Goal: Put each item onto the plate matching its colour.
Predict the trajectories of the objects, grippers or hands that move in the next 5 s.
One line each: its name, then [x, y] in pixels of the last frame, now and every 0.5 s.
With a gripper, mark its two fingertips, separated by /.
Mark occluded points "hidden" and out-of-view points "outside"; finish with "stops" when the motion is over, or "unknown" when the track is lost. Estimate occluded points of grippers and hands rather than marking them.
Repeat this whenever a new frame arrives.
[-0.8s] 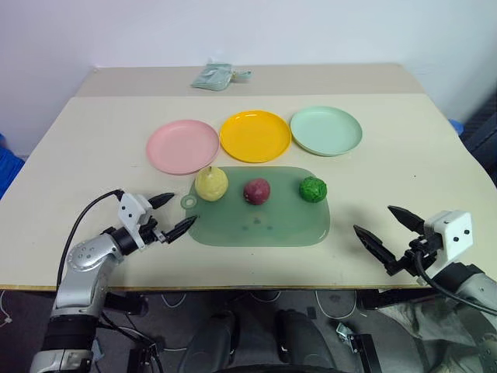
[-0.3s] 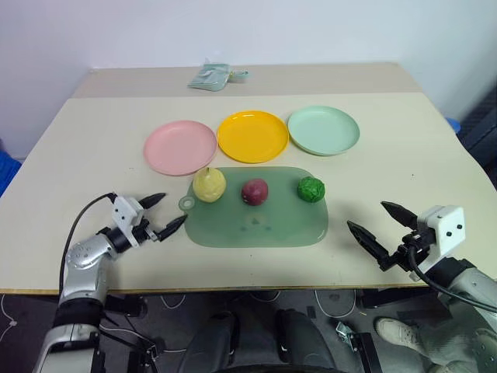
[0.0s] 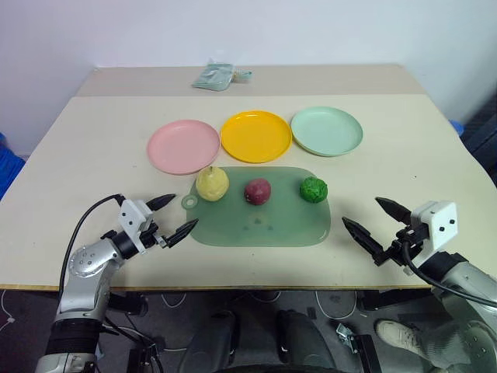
yellow pear: [211, 183] [211, 183] [211, 182] [211, 181] [215, 172] [237, 149] [256, 135] [251, 142] [258, 144] stops
purple-red round fruit: [257, 191] [257, 191] [257, 191] [257, 191] [257, 191] [259, 191] [259, 191] [256, 191] [260, 191] [261, 191] [248, 168]
left gripper: [176, 195]/[199, 219] [189, 169]/[216, 192] [193, 172]/[217, 192] [196, 175]/[218, 191] [204, 168]/[224, 181] [232, 143]/[250, 153] [251, 122]/[270, 131] [227, 134]/[248, 157] [242, 160]/[255, 187] [254, 175]/[263, 198] [244, 160]/[254, 172]
right gripper: [375, 197]/[342, 217] [374, 200]/[342, 220] [369, 195]/[338, 214] [365, 189]/[333, 209] [364, 182]/[331, 202] [365, 172]/[330, 192] [365, 165]/[330, 186] [372, 183]/[336, 204] [384, 209]/[348, 234] [384, 203]/[346, 230] [384, 194]/[346, 221]

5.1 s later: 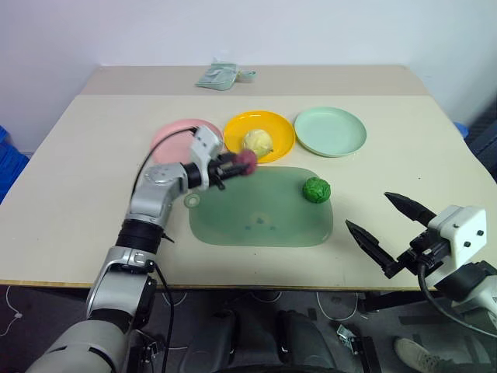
yellow pear: [258, 144] [258, 144] [260, 144] [260, 144] [258, 144] [257, 144] [256, 144] [248, 144] stops
purple-red round fruit: [245, 162] [212, 142] [194, 137] [194, 144] [193, 147] [192, 148] [191, 148] [183, 149] stops
small green cabbage: [317, 190] [317, 190] [318, 190] [318, 190] [316, 190] [315, 189] [309, 186] [309, 155] [328, 131] [335, 133] [339, 134]
left gripper: [241, 155]/[251, 166] [207, 138]/[219, 143] [187, 132]/[206, 137] [183, 132]/[210, 142] [197, 131]/[224, 149] [213, 144]/[235, 167] [217, 155]/[237, 181] [211, 154]/[232, 180] [196, 151]/[221, 176] [192, 163]/[217, 186] [193, 173]/[217, 194]
right gripper: [384, 193]/[346, 220] [379, 190]/[343, 218] [376, 193]/[341, 219] [362, 182]/[329, 209] [348, 180]/[318, 204] [328, 178]/[303, 202] [315, 178]/[297, 194] [318, 152]/[301, 160] [329, 122]/[315, 128] [356, 148]/[330, 163] [370, 177]/[338, 197]

